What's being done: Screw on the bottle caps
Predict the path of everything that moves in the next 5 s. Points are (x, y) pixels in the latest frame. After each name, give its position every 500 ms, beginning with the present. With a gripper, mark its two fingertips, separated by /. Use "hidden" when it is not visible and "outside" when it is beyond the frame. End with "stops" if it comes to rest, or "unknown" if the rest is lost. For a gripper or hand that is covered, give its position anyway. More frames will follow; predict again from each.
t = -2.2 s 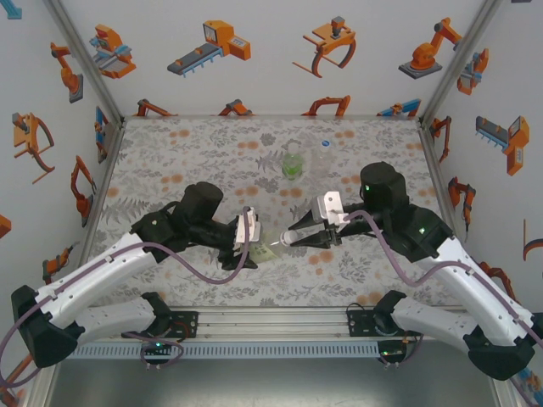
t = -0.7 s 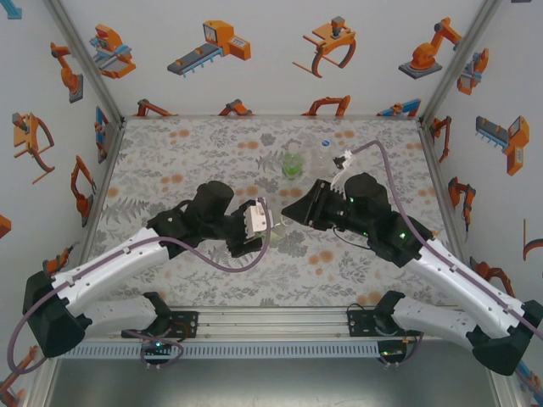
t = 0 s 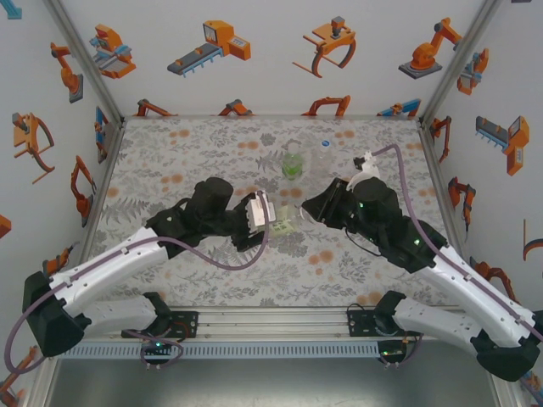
clear bottle with pale yellow-green label: (277, 223) (265, 210) (255, 198) (255, 196) (256, 197) (260, 201) (261, 205) (261, 205) (251, 199) stops
white bottle cap: (307, 212) hidden hidden hidden hidden (294, 253) (294, 253) (294, 253) (294, 253) hidden hidden
robot's left gripper: (272, 214)/(276, 235) (254, 207)/(262, 227) (245, 195)/(255, 214) (245, 195)/(255, 214) (245, 196)/(255, 215) (254, 200)/(262, 218) (258, 205)/(265, 223) (256, 204)/(264, 222) (246, 198)/(256, 216) stops
robot's right gripper: (313, 189)/(322, 191) (301, 209)/(310, 208) (279, 228)/(287, 224) (282, 239)/(289, 234) (285, 238)/(295, 231) (269, 196)/(279, 190) (266, 204)/(275, 197) (281, 203)/(291, 198) (292, 236)/(303, 235) (285, 239)/(298, 238) (284, 238)/(295, 237)

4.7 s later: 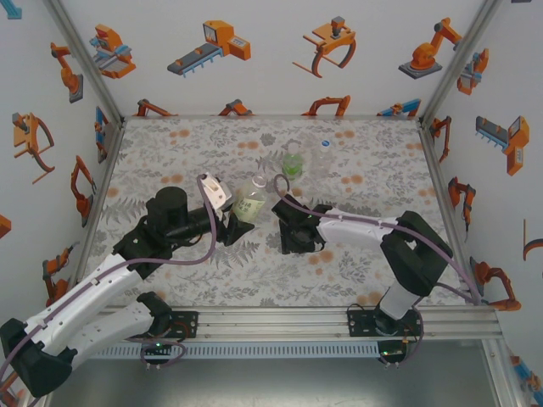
clear bottle with pale yellow-green label: (249, 199) (249, 201) (249, 202) (250, 213) (253, 235) (256, 244) (256, 247) (256, 249) (258, 256) stops
white bottle cap: hidden hidden hidden hidden (289, 226) (283, 237) (281, 241) (280, 244) (282, 250) (283, 254) hidden
robot's left gripper: (245, 199)/(255, 216) (245, 199)/(255, 216) (245, 200)/(255, 217) (246, 209)/(253, 228) (251, 232)/(252, 254) (253, 236)/(253, 259) (253, 238)/(253, 260) (255, 241)/(253, 263) (259, 247)/(255, 269) (260, 253)/(256, 274) (260, 252)/(256, 273)
robot's right gripper: (285, 239)/(297, 238) (283, 237)/(294, 236) (286, 238)/(295, 238) (284, 216)/(293, 212) (281, 216)/(285, 204) (274, 244)/(272, 230) (271, 250)/(269, 236) (273, 255)/(269, 241) (278, 266)/(273, 253) (280, 274)/(273, 263) (275, 269)/(269, 256)

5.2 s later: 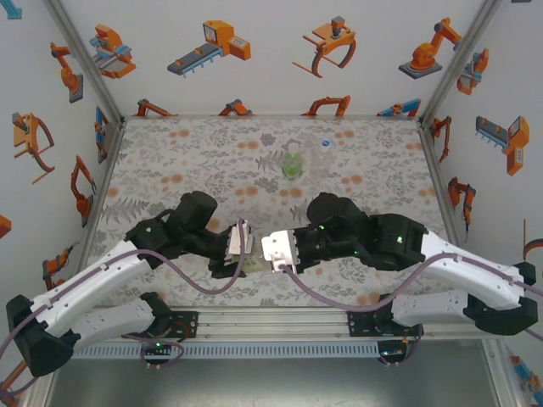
clear bottle with pale yellow-green label: (259, 257) (257, 253) (256, 248) (256, 244) (262, 242) (267, 241) (268, 245) (268, 245) (266, 240) stops
white bottle cap: hidden hidden hidden (277, 242) (284, 238) (289, 236) (291, 237) (290, 236) (287, 229) stops
robot's left gripper: (257, 250)/(254, 271) (254, 246)/(252, 267) (248, 244)/(249, 264) (251, 235)/(253, 256) (260, 231)/(260, 253) (267, 234)/(265, 256) (269, 237)/(267, 259) (269, 238)/(266, 260) (268, 238)/(266, 259) (262, 225)/(265, 245) (265, 222)/(268, 242)
robot's right gripper: (267, 261)/(265, 248) (264, 241)/(268, 231) (270, 227)/(276, 230) (277, 219)/(286, 231) (293, 202)/(305, 195) (294, 239)/(293, 216) (292, 242)/(290, 224) (291, 244)/(288, 227) (288, 238)/(286, 225) (290, 200)/(297, 203) (293, 192)/(306, 194)

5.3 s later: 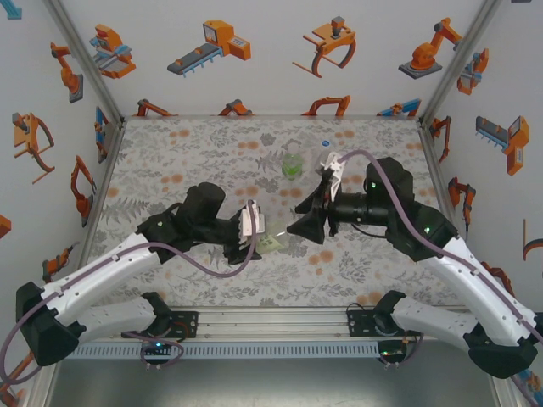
robot's left gripper: (269, 231)/(269, 252) (270, 240)/(268, 261) (268, 234)/(267, 255) (258, 223)/(263, 243) (266, 226)/(268, 246) (268, 238)/(266, 259) (269, 238)/(267, 260) (270, 238)/(267, 260) (270, 238)/(267, 260) (261, 223)/(264, 243) (265, 223)/(268, 243)
robot's right gripper: (286, 214)/(293, 197) (288, 234)/(287, 218) (285, 221)/(288, 211) (292, 199)/(298, 204) (290, 187)/(302, 186) (288, 231)/(288, 209) (289, 243)/(287, 224) (291, 241)/(289, 222) (289, 235)/(289, 222) (289, 199)/(295, 202) (292, 189)/(303, 194)

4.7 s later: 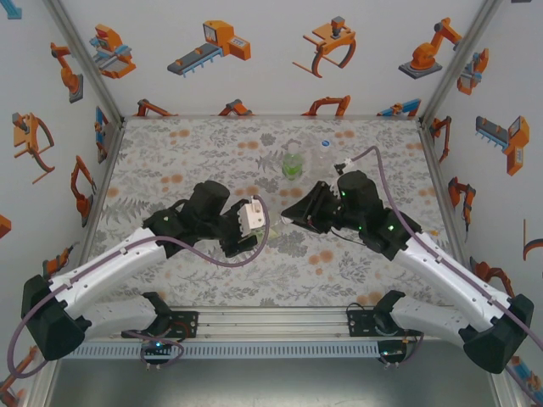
clear bottle with pale yellow-green label: (266, 229) (268, 235) (269, 241) (270, 245) (270, 243) (270, 235) (273, 219) (282, 200) (300, 176) (311, 164) (306, 166)
white bottle cap: (287, 218) (289, 225) (291, 232) (292, 236) (291, 234) (291, 222) (293, 213) hidden hidden hidden (308, 148)
robot's left gripper: (260, 223)/(263, 242) (267, 226)/(268, 247) (270, 236)/(268, 258) (271, 237)/(268, 259) (271, 238)/(268, 260) (269, 225)/(271, 245) (267, 216)/(272, 236) (250, 198)/(263, 227) (227, 199)/(245, 225) (224, 201)/(243, 226) (216, 198)/(239, 222)
robot's right gripper: (293, 199)/(298, 205) (289, 194)/(300, 189) (288, 231)/(288, 211) (290, 239)/(288, 220) (290, 238)/(289, 224) (293, 203)/(299, 199) (300, 192)/(306, 197) (295, 176)/(305, 178) (303, 141)/(313, 141) (311, 130)/(321, 129) (309, 124)/(324, 123)

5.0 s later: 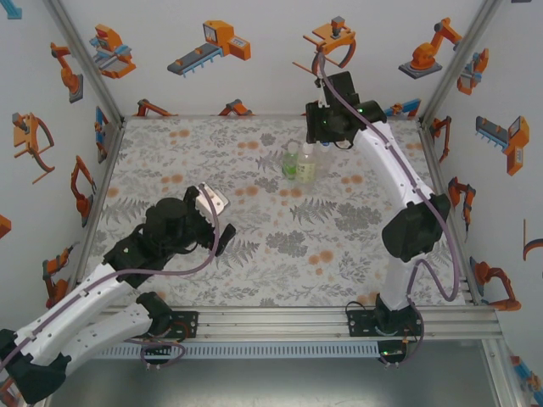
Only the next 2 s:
robot's left gripper: (216, 198)/(239, 222) (185, 194)/(214, 206) (169, 201)/(199, 206) (164, 193)/(192, 195) (163, 193)/(190, 194)
robot's right gripper: (309, 124)/(323, 123) (342, 144)/(374, 143) (369, 203)/(399, 207) (371, 193)/(399, 199) (370, 189)/(398, 193)

